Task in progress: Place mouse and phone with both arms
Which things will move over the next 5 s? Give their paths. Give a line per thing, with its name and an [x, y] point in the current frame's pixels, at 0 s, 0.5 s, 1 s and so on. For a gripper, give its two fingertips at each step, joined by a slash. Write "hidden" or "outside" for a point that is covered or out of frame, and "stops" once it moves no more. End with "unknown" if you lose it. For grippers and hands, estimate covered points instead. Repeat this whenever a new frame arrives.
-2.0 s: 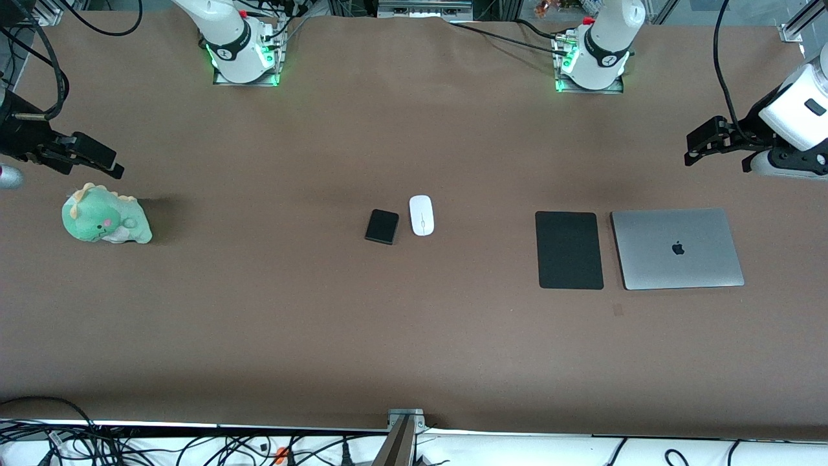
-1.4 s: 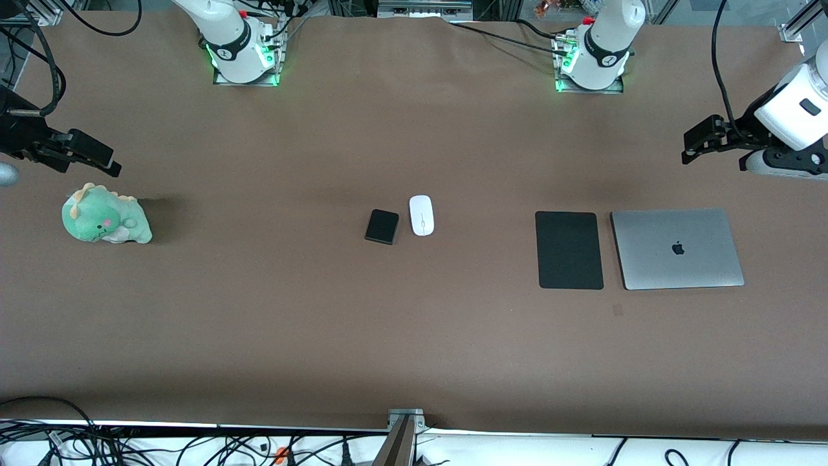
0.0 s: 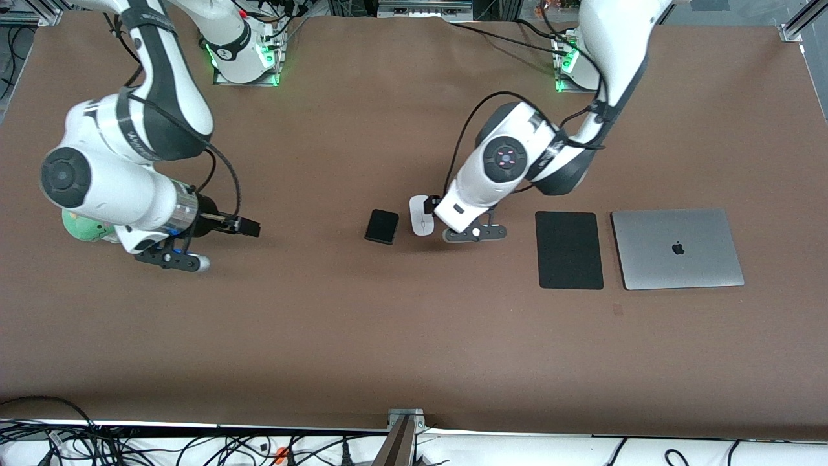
white computer mouse: [422, 215] hidden hidden hidden hidden hidden [576, 254] stops
robot's left gripper: [433, 214]/[469, 212] [412, 216]/[445, 215] [407, 216]/[439, 215] [411, 218]/[433, 217] [462, 228]/[484, 225] [572, 254]/[595, 254] [562, 255]/[584, 256] [564, 252]/[599, 254] [624, 217]/[671, 219] [670, 186]/[724, 191] [717, 186]/[772, 194]
robot's right gripper: [219, 226]/[257, 233] [231, 230]/[268, 237] [238, 228]/[274, 237] [253, 225]/[288, 236] [253, 228]/[288, 239] [278, 221]/[316, 232] [312, 218]/[345, 234] [352, 219]/[384, 232] [367, 224]/[399, 232] stops

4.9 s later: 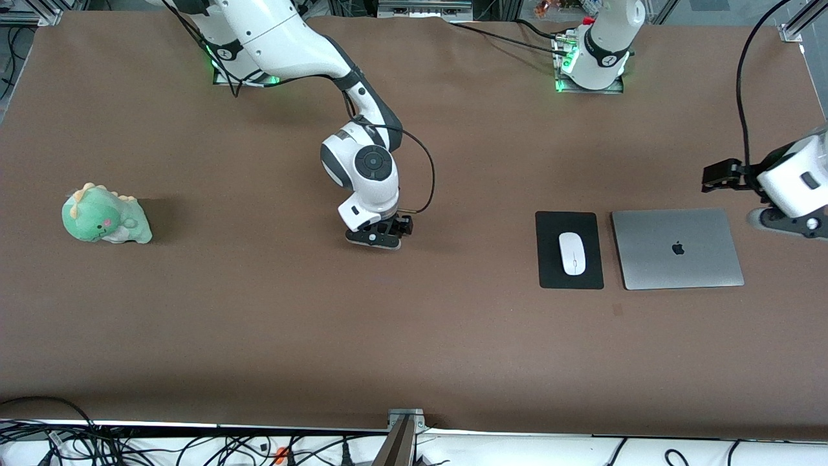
small black phone: [382, 227] [382, 227] [358, 243] [296, 256] [238, 256] [185, 253] [184, 246] [183, 240] stops
robot's left gripper: [703, 188]/[758, 197] [729, 179]/[787, 185] [719, 180]/[775, 188] [711, 180]/[768, 189] [707, 180]/[763, 190] [702, 180]/[756, 190] stops
robot's right gripper: [366, 230]/[398, 235] [370, 232]/[397, 236] [342, 246]/[370, 248] [281, 267]/[311, 264] [225, 262]/[254, 260] [169, 262]/[198, 260] [165, 255]/[193, 255] [168, 245]/[195, 245] [167, 243]/[195, 244] [159, 238]/[192, 240] [120, 226]/[158, 226]

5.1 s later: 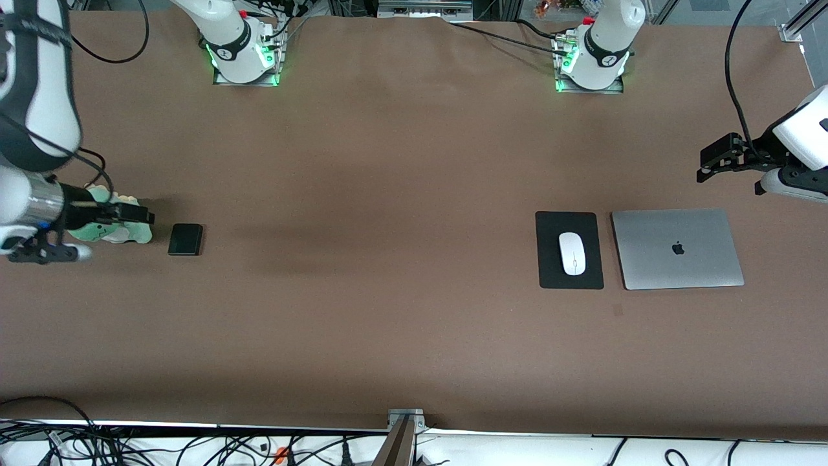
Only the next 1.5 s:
robot's right gripper: [113, 221]/[151, 220] [54, 165]/[100, 168] [30, 135]/[80, 138] [29, 143]/[80, 147]

